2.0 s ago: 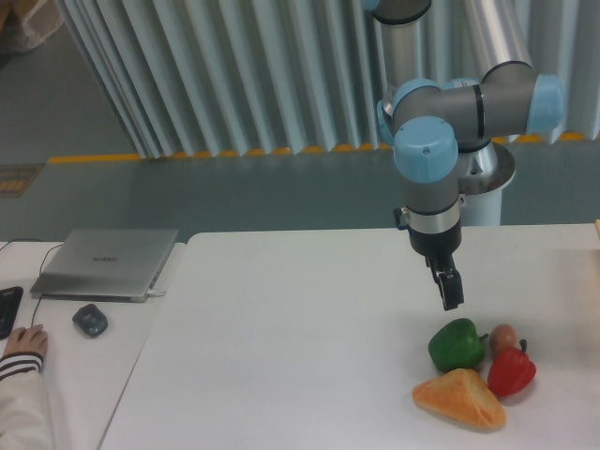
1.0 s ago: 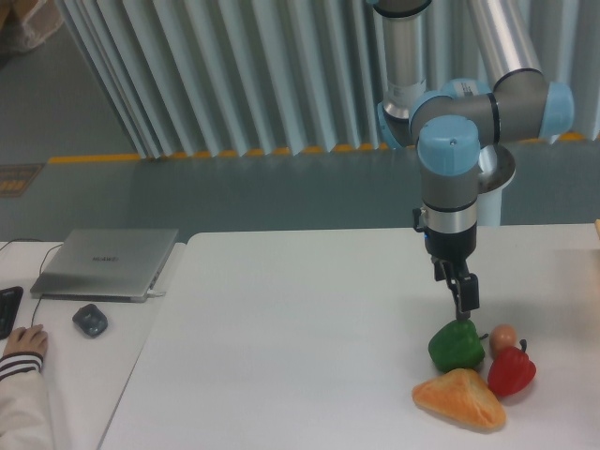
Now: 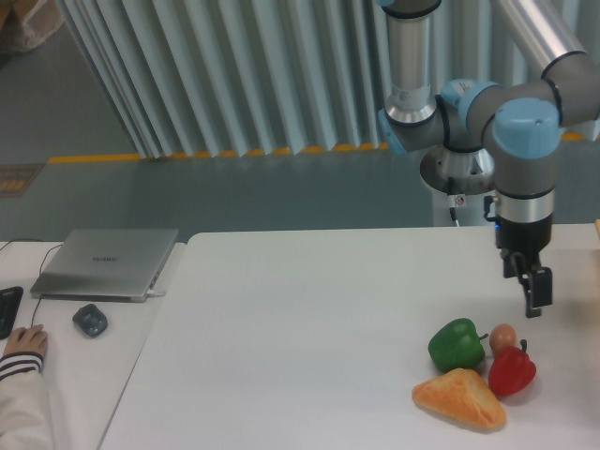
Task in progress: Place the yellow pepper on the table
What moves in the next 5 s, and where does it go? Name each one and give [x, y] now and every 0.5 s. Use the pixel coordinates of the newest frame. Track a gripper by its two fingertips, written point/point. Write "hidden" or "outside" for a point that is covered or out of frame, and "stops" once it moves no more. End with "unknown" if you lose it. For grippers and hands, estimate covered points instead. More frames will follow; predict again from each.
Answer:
gripper: [535, 317]/[513, 280] outside/[574, 276] outside outside outside outside outside outside outside outside outside/[598, 273]

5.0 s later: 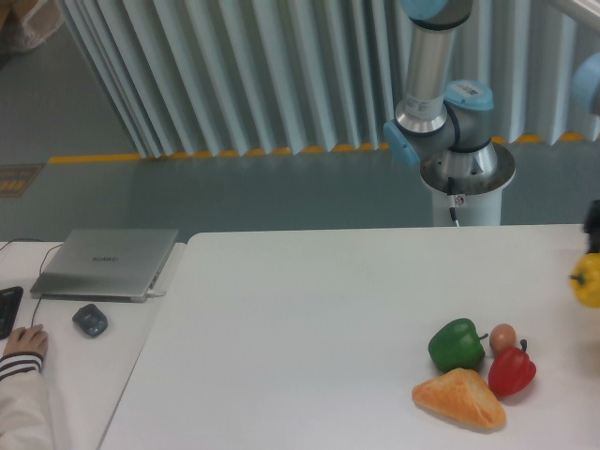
yellow pepper: [596, 280] [548, 299] [513, 301] [481, 290] [476, 291] [471, 294] [479, 288] [475, 280] stops
gripper: outside/[598, 273] [560, 312]/[545, 293] [516, 313]/[506, 294] [481, 301]/[475, 281] [473, 303]/[470, 283] [464, 310]/[460, 287] [467, 316]/[460, 275] [467, 324]/[458, 283] [459, 326]/[451, 286] [456, 342]/[438, 306] [472, 335]/[448, 297]

